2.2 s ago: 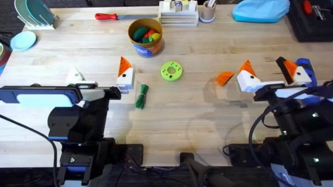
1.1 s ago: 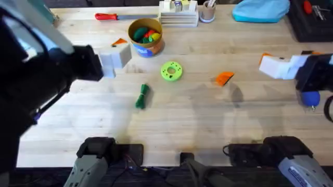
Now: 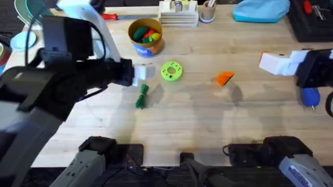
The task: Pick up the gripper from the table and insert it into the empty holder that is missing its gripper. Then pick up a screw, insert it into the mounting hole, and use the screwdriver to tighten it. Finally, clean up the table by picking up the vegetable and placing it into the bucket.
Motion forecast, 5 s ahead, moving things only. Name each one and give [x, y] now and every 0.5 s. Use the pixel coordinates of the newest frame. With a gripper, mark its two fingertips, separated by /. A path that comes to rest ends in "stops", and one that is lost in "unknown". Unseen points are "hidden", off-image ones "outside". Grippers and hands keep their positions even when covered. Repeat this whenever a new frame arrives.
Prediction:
left gripper: [138, 64]/[154, 68] [88, 5]/[156, 19] [89, 9]/[157, 24] [86, 36]/[151, 51] [103, 57]/[154, 65] [111, 64]/[156, 71] [112, 65]/[157, 72] [114, 65]/[157, 73] [127, 68]/[167, 85] [143, 76]/[177, 106] [147, 79]/[179, 112]
right gripper: [262, 52]/[302, 50] [261, 85]/[299, 85] [260, 95]/[298, 94] [260, 95]/[298, 94] [260, 95]/[298, 94] [260, 95]/[298, 94] [261, 94]/[298, 93] [261, 97]/[296, 91] [243, 82]/[271, 73] [220, 81]/[245, 70] [218, 82]/[232, 74]

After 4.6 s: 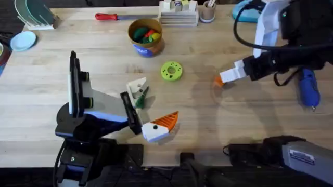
orange gripper finger: [225, 78] [224, 79] [213, 75] [202, 70] [174, 85] [160, 89] [155, 87] [151, 86] stops
left gripper: [146, 78]/[178, 111] [147, 79]/[179, 113] [147, 79]/[179, 113] [147, 79]/[179, 113] [147, 79]/[179, 113] [147, 79]/[179, 112] [146, 78]/[178, 111] [145, 78]/[177, 108] [144, 77]/[176, 106] [147, 79]/[179, 112] [155, 82]/[178, 109]
right gripper: [216, 81]/[239, 70] [218, 83]/[230, 75] [208, 76]/[215, 75] [199, 69]/[201, 74] [171, 82]/[173, 89] [158, 85]/[160, 92] [153, 82]/[156, 91] [148, 81]/[151, 91] [144, 81]/[147, 90] [144, 79]/[149, 91] [157, 63]/[165, 74]

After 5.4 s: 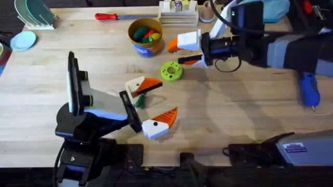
orange gripper finger: [147, 86] [140, 80] [139, 79] [139, 79] [139, 79] [139, 79] [140, 80] [145, 85] [149, 87] stops
left gripper: [162, 84]/[177, 107] [155, 75]/[173, 95] [153, 74]/[172, 94] [153, 74]/[173, 94] [153, 74]/[173, 94] [153, 74]/[173, 94] [155, 76]/[173, 95] [160, 82]/[177, 104] [164, 86]/[178, 111] stops
right gripper: [168, 49]/[178, 61] [164, 76]/[182, 66] [166, 80]/[177, 72] [168, 78]/[173, 75] [171, 77]/[174, 74] [173, 73]/[175, 71] [165, 63]/[168, 62] [142, 72]/[145, 71] [138, 83]/[141, 82] [139, 85]/[142, 84] [138, 87]/[141, 86]

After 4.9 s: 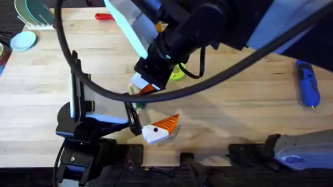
orange gripper finger: [150, 88] [150, 88] [150, 88] [150, 88] [150, 88] [150, 88] [150, 89] [152, 92] [157, 100] stops
small black screw: hidden hidden hidden hidden hidden hidden [140, 86] [142, 90] [145, 100] stops
left gripper: [166, 87]/[179, 113] [166, 87]/[179, 113] [166, 87]/[179, 113] [166, 87]/[179, 113] [166, 87]/[179, 113] [166, 87]/[179, 113] [166, 87]/[179, 113] [168, 91]/[176, 108] [172, 98]/[172, 100] stops
right gripper: [138, 87]/[141, 86] [137, 86]/[140, 85] [138, 86]/[140, 85] [139, 87]/[142, 86] [139, 88]/[142, 87] [136, 100]/[142, 81] [178, 75]/[191, 56] [193, 96]/[212, 70] [204, 94]/[223, 74] [245, 64]/[267, 52] [292, 63]/[319, 57]

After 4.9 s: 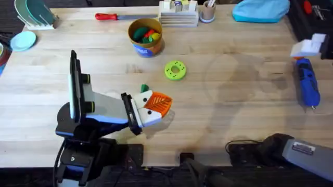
blue electric screwdriver: [308, 84] [308, 84] [307, 84] [306, 84] [304, 78] [316, 55] [310, 26] [264, 13] [196, 28] [142, 39] [140, 49]
right gripper: [294, 58]/[320, 52] [284, 81]/[317, 77] [286, 77]/[315, 76] [287, 72]/[313, 75] [294, 64]/[313, 70] [312, 38]/[328, 43] [324, 20]/[332, 25] outside outside [126, 31]/[140, 18] [125, 42]/[138, 29]

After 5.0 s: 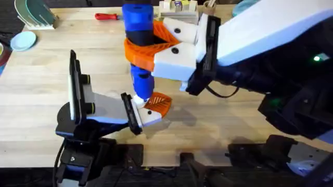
orange gripper finger: [157, 100] [157, 100] [157, 100] [157, 100] [157, 100] [157, 100] [156, 98] [150, 87] [124, 88] hidden hidden
small black screw: [145, 100] [145, 100] [145, 100] [145, 100] [145, 100] [145, 100] [144, 97] [140, 86] [112, 87] hidden hidden
blue electric screwdriver: [140, 49] [138, 52] [137, 48] [175, 21] [217, 10] hidden hidden [211, 55] [212, 50] stops
left gripper: [172, 98]/[172, 100] [172, 98]/[172, 100] [172, 98]/[172, 100] [172, 98]/[172, 100] [172, 98]/[172, 100] [172, 98]/[172, 100] [171, 96]/[173, 102] [165, 86]/[178, 113] [137, 83]/[161, 92] [125, 88]/[146, 92] [128, 92]/[150, 97]
right gripper: [125, 42]/[138, 29] [123, 44]/[135, 31] [122, 39]/[134, 27] [163, 4]/[176, 1] [212, 21]/[221, 15] [210, 61]/[212, 47] [210, 70]/[213, 39] [201, 66]/[217, 39] [199, 57]/[223, 38] stops

